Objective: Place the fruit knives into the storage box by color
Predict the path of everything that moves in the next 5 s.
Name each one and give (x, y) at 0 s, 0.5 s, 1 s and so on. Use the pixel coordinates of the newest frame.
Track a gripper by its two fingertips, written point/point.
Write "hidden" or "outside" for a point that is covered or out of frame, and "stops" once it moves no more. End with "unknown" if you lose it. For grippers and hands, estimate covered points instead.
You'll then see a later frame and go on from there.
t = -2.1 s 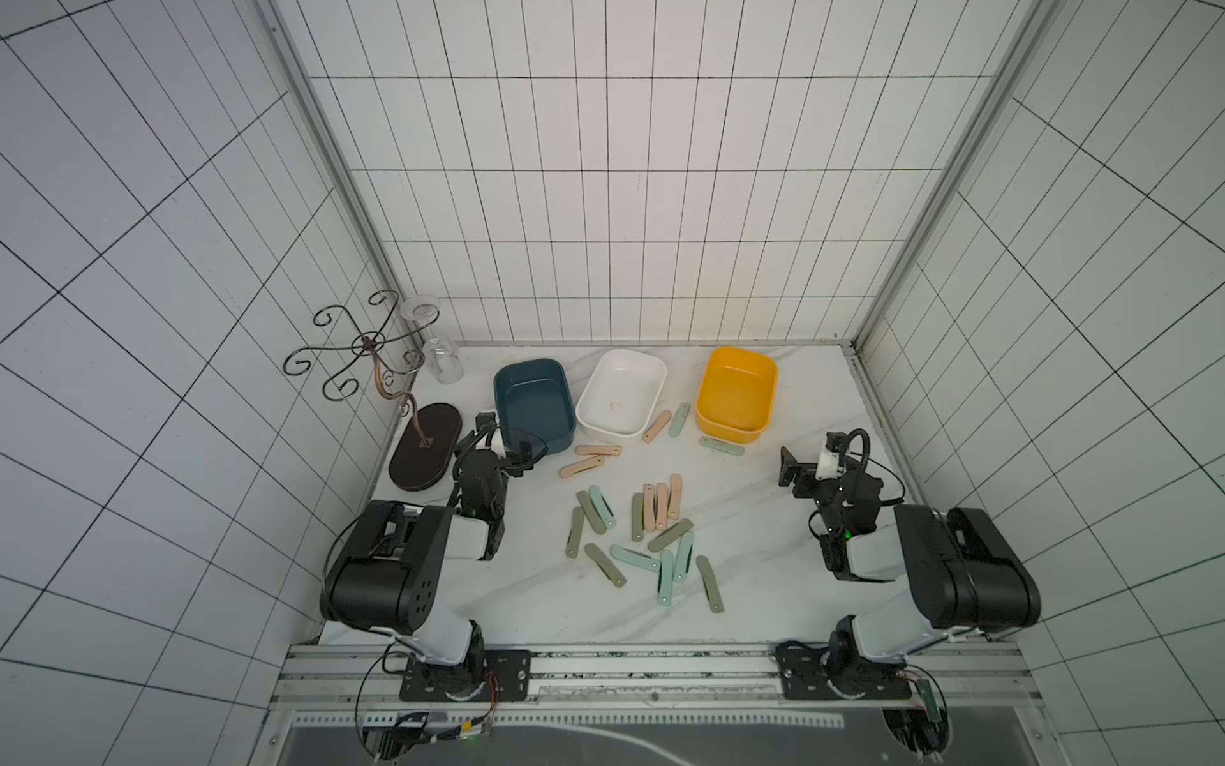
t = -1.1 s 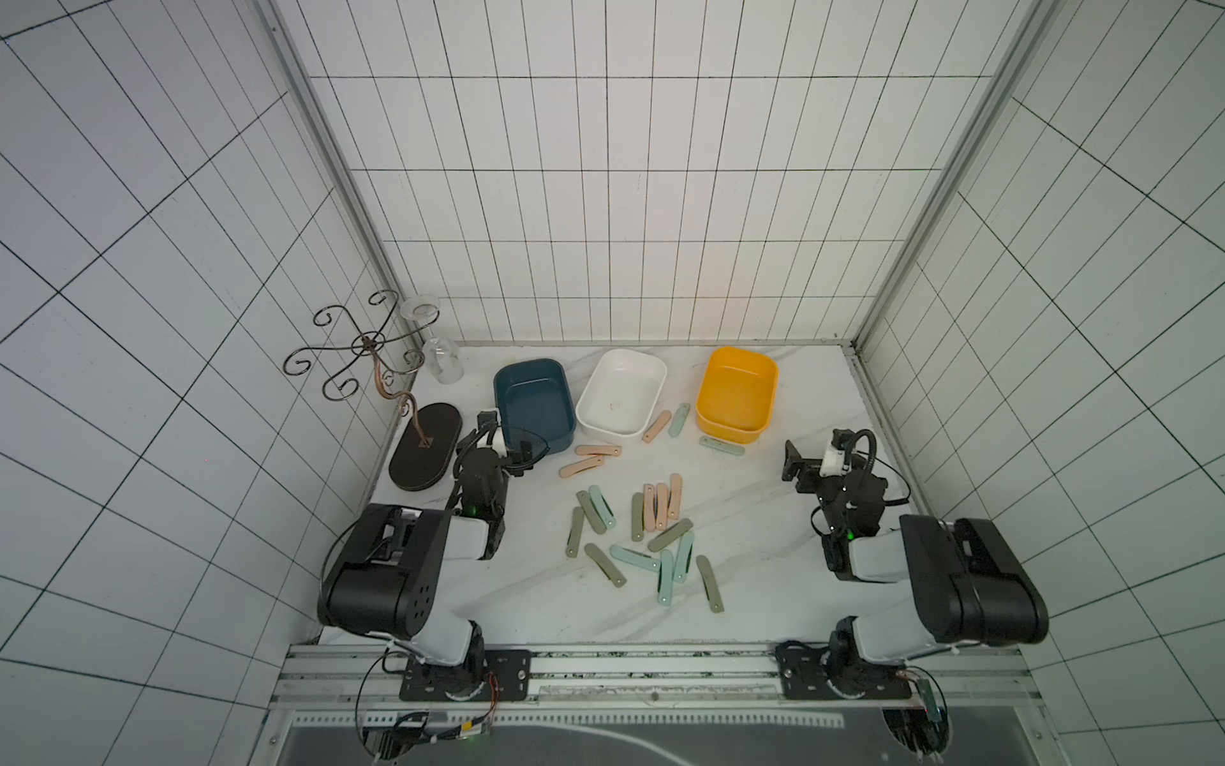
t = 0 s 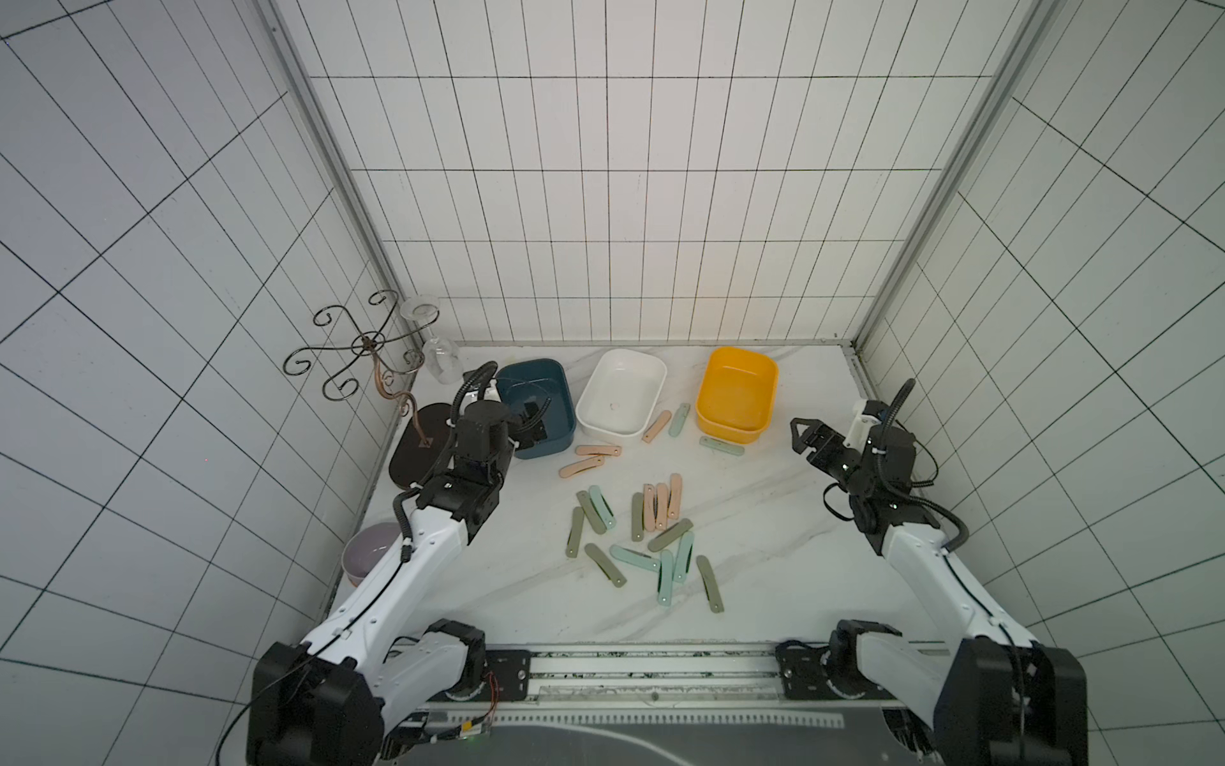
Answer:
yellow storage box: (737, 394) (737, 394) (737, 394) (737, 394) (737, 394) (737, 394) (745, 402) (752, 409) (760, 416) (763, 431) (761, 434)
robot's left gripper: (488, 413)/(536, 401) (550, 423)/(599, 425) (560, 423)/(608, 425) (562, 423)/(609, 424) (560, 420)/(607, 420) (560, 421)/(607, 420) (563, 423)/(610, 421) (567, 423)/(613, 420) stops
robot's right gripper: (794, 420)/(824, 440) (788, 380)/(822, 402) (766, 353)/(802, 367) (761, 372)/(799, 383) (779, 367)/(818, 379) (778, 364)/(816, 377) (765, 386)/(802, 396) (780, 403)/(818, 415) (784, 437)/(824, 453) (759, 469)/(798, 485) (763, 449)/(802, 465)

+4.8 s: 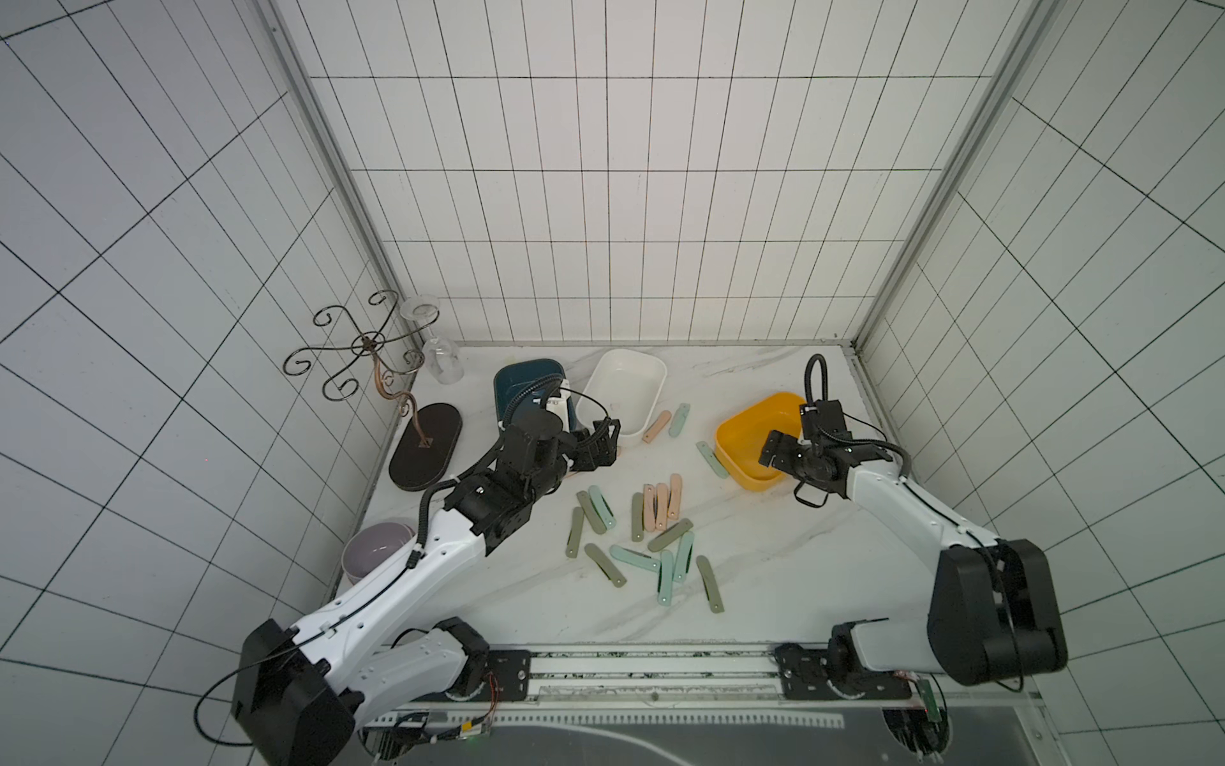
yellow storage box: (766, 440) (754, 427) (748, 420) (749, 417) (749, 417) (760, 423) (771, 427) stops
robot's left gripper: (572, 427)/(617, 423) (570, 431)/(615, 427) (569, 429)/(614, 426) (570, 429)/(615, 426) (571, 430)/(616, 426) (571, 430)/(616, 425) (573, 429)/(618, 424) (566, 428)/(611, 423) (542, 429)/(585, 420) stops
robot's right gripper: (764, 450)/(805, 468) (751, 451)/(776, 460) (745, 428)/(779, 441) (761, 376)/(792, 391) (770, 390)/(801, 404) (772, 416)/(804, 430) (768, 424)/(800, 438) (712, 451)/(745, 454) (692, 545)/(720, 540) (696, 573)/(721, 566) (697, 575)/(718, 569)

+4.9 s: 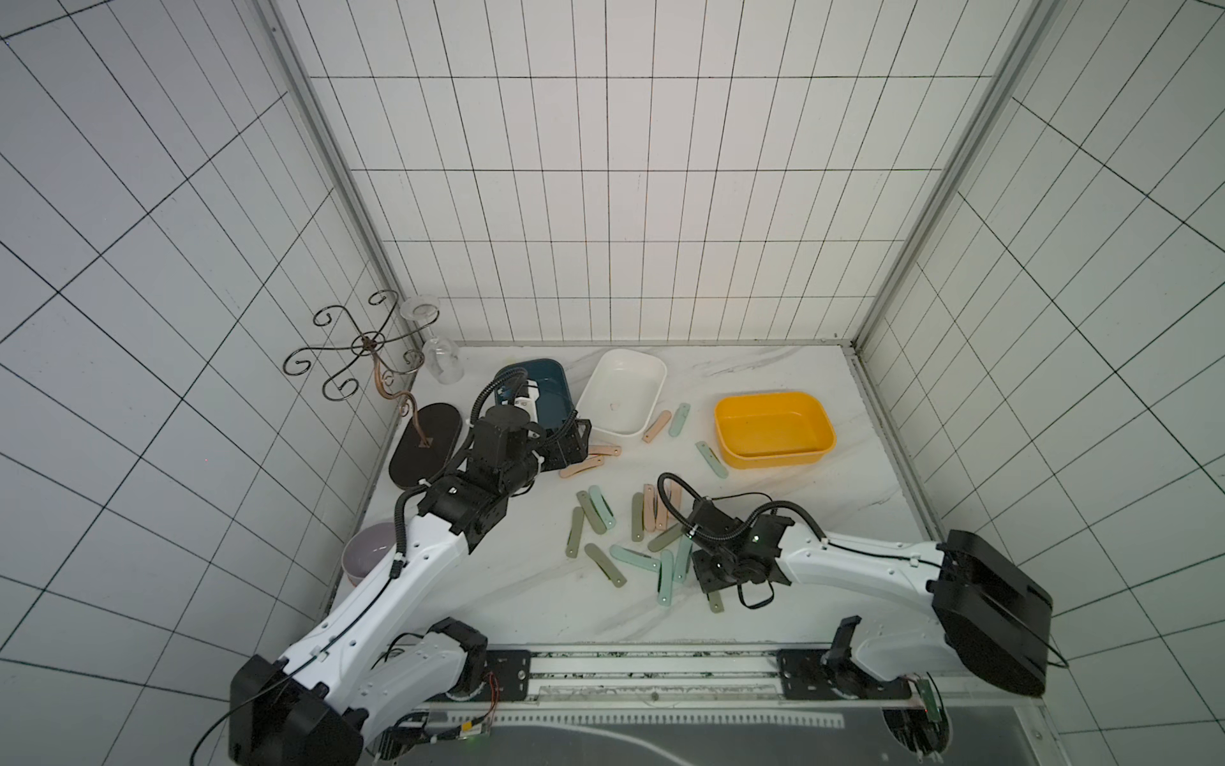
olive green fruit knife: (710, 584) (710, 584) (710, 584) (712, 583) (716, 582) (721, 581) (739, 512) (751, 429) (746, 422) (736, 431) (730, 434)
robot's left gripper: (546, 433)/(588, 424) (546, 436)/(588, 426) (546, 437)/(588, 427) (546, 438)/(588, 427) (547, 439)/(588, 428) (550, 438)/(592, 427) (575, 442)/(616, 434) (585, 440)/(627, 434) stops
robot's right gripper: (697, 576)/(719, 569) (696, 573)/(713, 567) (691, 571)/(708, 565) (694, 572)/(709, 567) (697, 576)/(710, 570) (704, 571)/(713, 568) (732, 503)/(741, 502) (755, 406)/(765, 407) (743, 408)/(751, 409) (727, 422)/(736, 422) (718, 412)/(736, 412)

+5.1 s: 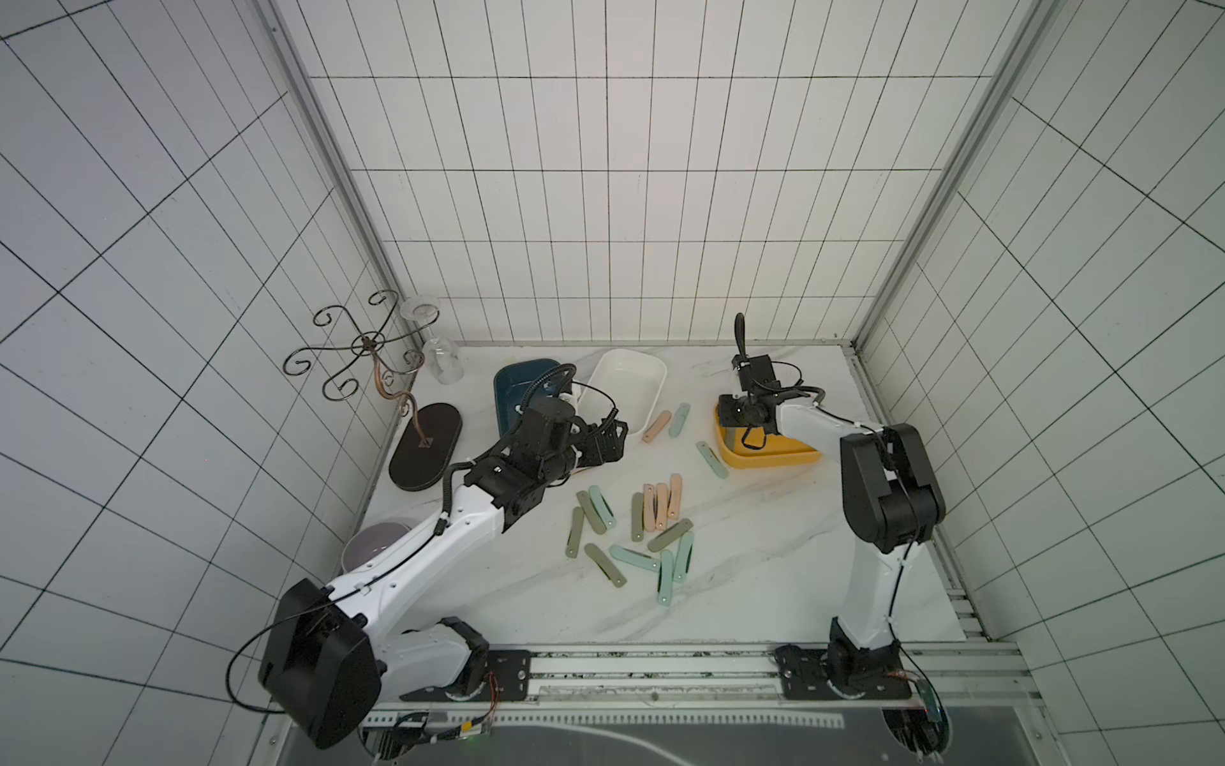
olive green fruit knife: (637, 517) (637, 517) (637, 517) (637, 517) (637, 517) (637, 517) (637, 517) (636, 517) (634, 517) (659, 490) (691, 456)
robot's left gripper: (583, 433)/(625, 427) (563, 433)/(606, 425) (508, 434)/(548, 416) (511, 439)/(550, 421) (514, 443)/(552, 425) (515, 442)/(553, 424) (516, 442)/(553, 424) (516, 443)/(553, 424) (518, 444)/(554, 425) (519, 444)/(555, 425) (531, 441)/(567, 424)
robot's right gripper: (719, 411)/(737, 411) (695, 388)/(715, 386) (609, 478)/(627, 468) (620, 517)/(638, 509) (624, 519)/(643, 511) (622, 520)/(641, 512) (621, 520)/(640, 512) (616, 512)/(634, 504) (621, 513)/(636, 505) (623, 512)/(633, 506) (633, 485)/(644, 480)

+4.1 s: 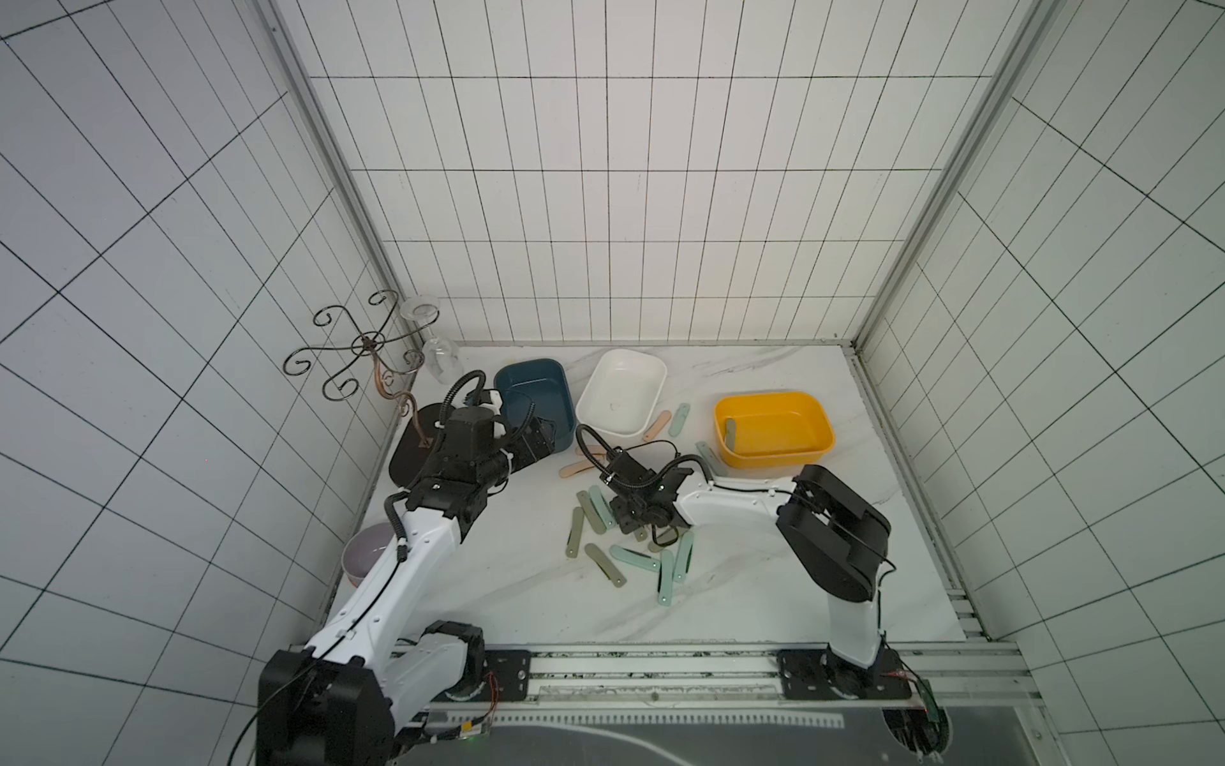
olive green fruit knife: (634, 517) (665, 483) (697, 449) (729, 416) (758, 408) (753, 411) (748, 414) stops
robot's left gripper: (518, 444)/(554, 425) (520, 444)/(556, 425) (533, 439)/(569, 423) (544, 432)/(582, 418) (558, 430)/(596, 417) stops
robot's right gripper: (622, 512)/(635, 506) (623, 512)/(633, 507) (640, 467)/(651, 464) (724, 405)/(735, 405) (761, 393)/(772, 394) (747, 401)/(758, 402) (742, 406)/(755, 407) (738, 411)/(757, 413) (739, 407)/(762, 410) (753, 413)/(779, 418) (748, 413)/(774, 421)

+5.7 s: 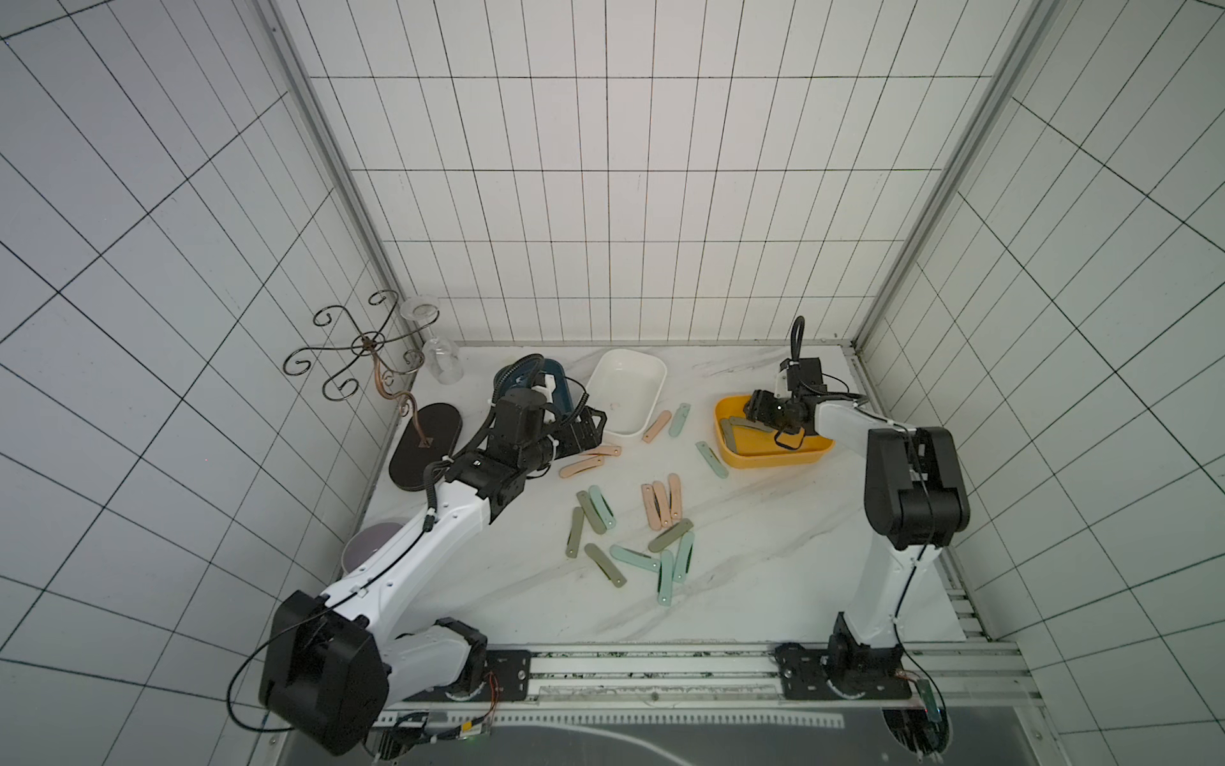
robot's left gripper: (565, 429)/(604, 417) (565, 429)/(604, 417) (567, 429)/(606, 417) (570, 431)/(609, 419) (567, 432)/(607, 420) (517, 434)/(556, 416) (490, 443)/(528, 422) stops
robot's right gripper: (746, 409)/(769, 417) (744, 409)/(766, 417) (741, 416)/(763, 425) (728, 426)/(749, 434) (730, 422)/(751, 430) (659, 436)/(682, 432) (590, 541)/(608, 525) (589, 574)/(607, 555) (603, 585)/(620, 566) (604, 586)/(621, 567) (593, 573)/(611, 554)

